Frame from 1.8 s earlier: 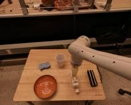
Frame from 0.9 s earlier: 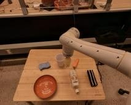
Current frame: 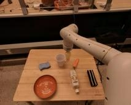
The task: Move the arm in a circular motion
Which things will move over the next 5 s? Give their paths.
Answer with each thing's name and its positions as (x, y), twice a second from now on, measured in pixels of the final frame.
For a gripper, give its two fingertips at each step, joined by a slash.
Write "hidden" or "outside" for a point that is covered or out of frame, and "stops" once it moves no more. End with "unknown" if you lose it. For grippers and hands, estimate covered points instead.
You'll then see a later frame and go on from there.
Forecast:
robot's right gripper: (67, 60)/(65, 48) (66, 58)/(64, 47) (70, 58)/(69, 47) (79, 60)/(79, 49) (85, 64)/(85, 53) (89, 70)/(90, 57) (93, 75)/(95, 62) (94, 82)/(97, 67) (86, 83)/(88, 67) (75, 75)/(76, 60) (71, 70)/(70, 55)

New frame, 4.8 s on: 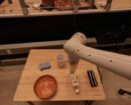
robot's right gripper: (72, 72)/(72, 57) (70, 67)/(69, 53) (69, 64)/(68, 50) (71, 61)/(70, 49) (79, 61)/(79, 49) (88, 65)/(89, 53) (90, 71)/(92, 58) (88, 75)/(91, 61) (81, 78)/(84, 63) (74, 76)/(75, 61) (72, 70)/(72, 56)

